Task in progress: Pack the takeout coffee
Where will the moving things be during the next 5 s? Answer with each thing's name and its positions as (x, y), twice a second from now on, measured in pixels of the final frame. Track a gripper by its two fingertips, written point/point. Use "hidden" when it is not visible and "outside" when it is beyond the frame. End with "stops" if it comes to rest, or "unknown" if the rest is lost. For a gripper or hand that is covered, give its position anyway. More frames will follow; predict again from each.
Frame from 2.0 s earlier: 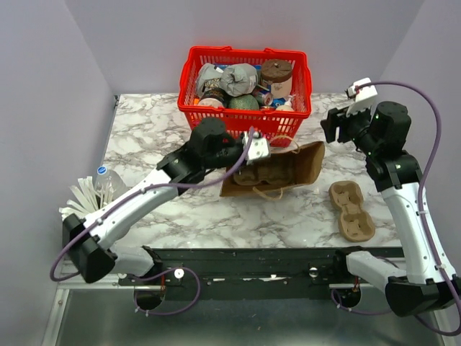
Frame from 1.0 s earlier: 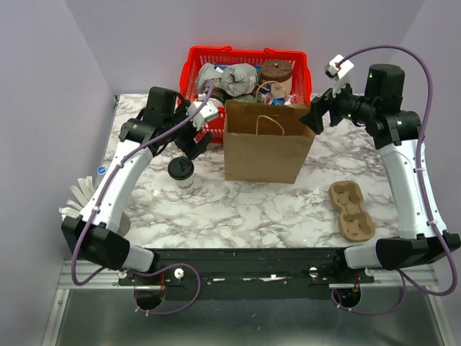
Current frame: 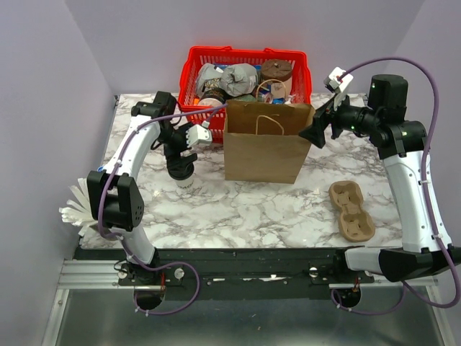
white coffee cup with black lid: (181, 172) (181, 172) (181, 172) (181, 172) (181, 172) (181, 172) (181, 172) (181, 172) (181, 172) (185, 168) (197, 154)
robot's right gripper: (300, 132)/(316, 112) (298, 132)/(315, 112) (298, 132)/(313, 113) (297, 132)/(313, 113) (297, 132)/(313, 113) (297, 132)/(312, 113) (295, 132)/(310, 114) (295, 131)/(310, 113) (295, 128)/(310, 110) (294, 105)/(309, 85) (289, 110)/(297, 89)

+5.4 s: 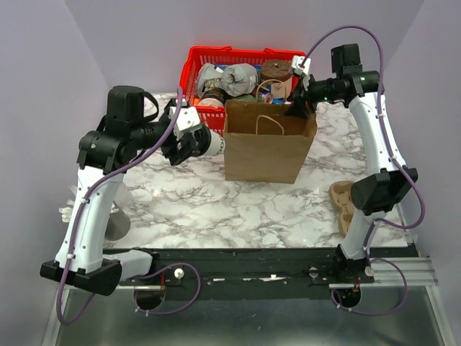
brown paper bag: (268, 142) (268, 142) (255, 156) (254, 154) (255, 148) (254, 152) (251, 163) (247, 176) stops
white coffee cup with black lid: (207, 143) (220, 118) (228, 118) (233, 128) (249, 142) (245, 154) (240, 166) (233, 178) (232, 175) hidden hidden
brown pulp cup carrier: hidden hidden hidden hidden (259, 157) (258, 160) (253, 165) (246, 172) stops
robot's left gripper: (192, 125)/(201, 150) (200, 103)/(210, 131) (208, 102)/(219, 129) (212, 113)/(221, 141) (235, 125)/(239, 152) (241, 138)/(241, 164) (240, 163)/(236, 187) (235, 176)/(227, 197) (232, 167)/(224, 188) (234, 163)/(228, 185) (230, 163)/(229, 187)
robot's right gripper: (284, 113)/(287, 100) (281, 114)/(281, 113) (277, 132)/(277, 132) (276, 129)/(276, 129) (269, 126)/(269, 126) (274, 133)/(274, 133) (268, 156)/(268, 156) (264, 157)/(264, 157) (259, 152)/(259, 152) (259, 154)/(259, 154) (259, 156)/(259, 156)

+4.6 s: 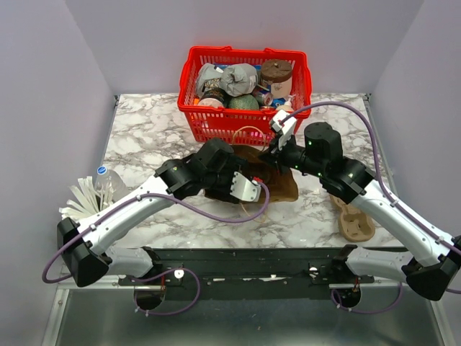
brown paper bag: (251, 174) (249, 174) (249, 174) (247, 174) (241, 176) (241, 177) (239, 176) (238, 174) stops
robot's left gripper: (234, 163)/(228, 186) (231, 164)/(231, 187) (230, 163)/(233, 186) (230, 162)/(233, 185) (227, 166)/(225, 189) (228, 170)/(225, 191) (228, 166)/(226, 187) (226, 165)/(223, 186) (224, 160)/(221, 181) (224, 156)/(223, 177) (228, 156)/(227, 176)

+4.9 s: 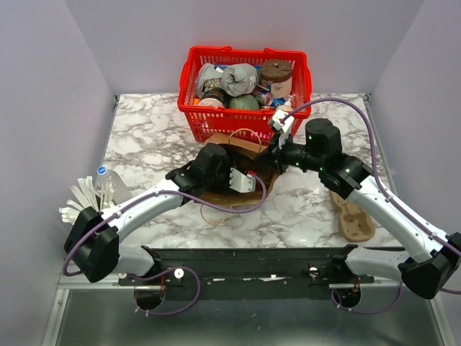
brown paper bag: (238, 170) (239, 170) (239, 168) (240, 167) (241, 166) (241, 164) (241, 162) (246, 156) (252, 151) (254, 148) (255, 147)
brown pulp cup carrier: (243, 168) (243, 168) (243, 167) (244, 167) (245, 166) (246, 165) (246, 164) (251, 163) hidden hidden hidden
robot's left gripper: (228, 156)/(226, 177) (233, 155)/(231, 175) (233, 153)/(232, 173) (237, 150)/(235, 170) (226, 150)/(227, 175) (226, 154)/(227, 178) (231, 154)/(233, 177) (237, 149)/(239, 172) (246, 138)/(250, 163) (254, 119)/(262, 145) (241, 75)/(260, 97)
robot's right gripper: (255, 157)/(255, 157) (256, 156)/(256, 156) (257, 155)/(257, 155) (259, 151)/(259, 151) (260, 149)/(260, 149) (261, 147)/(261, 147) (264, 143)/(264, 143) (271, 137)/(271, 137) (275, 130)/(275, 130) (277, 123)/(277, 123) (277, 105)/(292, 95)

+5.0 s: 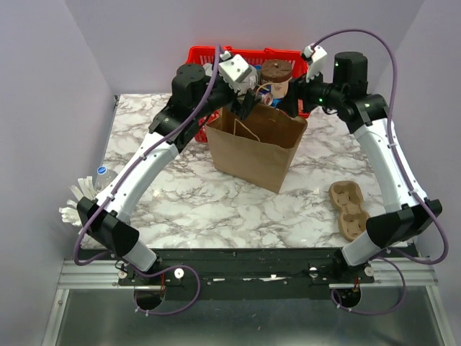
brown paper bag: (255, 147) (255, 147) (255, 147) (255, 150) (256, 165) (256, 177) (256, 179) (267, 169) (275, 157) (277, 153) (277, 153)
white coffee cup with black lid: hidden hidden hidden hidden (246, 174) (249, 179) (248, 179) (257, 175) hidden hidden hidden
robot's left gripper: (240, 75)/(260, 97) (203, 82)/(225, 96) (211, 105)/(226, 114) (225, 117)/(225, 117) (230, 146)/(230, 146) (228, 172)/(228, 172) (227, 176)/(227, 176) (235, 150)/(241, 161) (217, 97)/(239, 120) (146, 118)/(172, 137) (90, 133)/(118, 144)
robot's right gripper: (277, 104)/(292, 94) (269, 93)/(270, 92) (250, 120)/(250, 120) (250, 140)/(250, 140) (254, 170)/(254, 170) (256, 186)/(256, 185) (254, 184)/(254, 183) (258, 154)/(258, 154) (278, 113)/(279, 113) (278, 109)/(279, 108) (259, 105)/(261, 102)

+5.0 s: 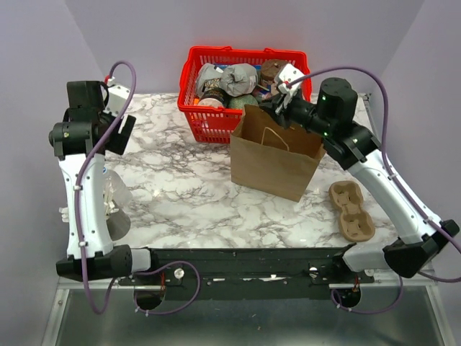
white paper-wrapped straw: (107, 200) (107, 200) (107, 200) (107, 200) (107, 200) (106, 198) (106, 194) (106, 191) (112, 170) (122, 137) (190, 107)
robot's left gripper: (90, 133)/(118, 144) (82, 168)/(104, 173) (102, 180)/(118, 183) (95, 178)/(111, 181) (96, 184)/(108, 186) (99, 187)/(106, 188) (102, 187)/(104, 187) (99, 178)/(99, 178) (96, 156)/(96, 156) (100, 121)/(100, 121) (165, 101)/(165, 101)
robot's right gripper: (259, 105)/(261, 102) (240, 118)/(244, 112) (242, 126)/(245, 121) (242, 129)/(245, 123) (242, 131)/(246, 125) (242, 131)/(246, 125) (242, 131)/(245, 126) (242, 132)/(245, 127) (241, 135)/(244, 129) (242, 137)/(245, 131) (259, 93)/(265, 88)

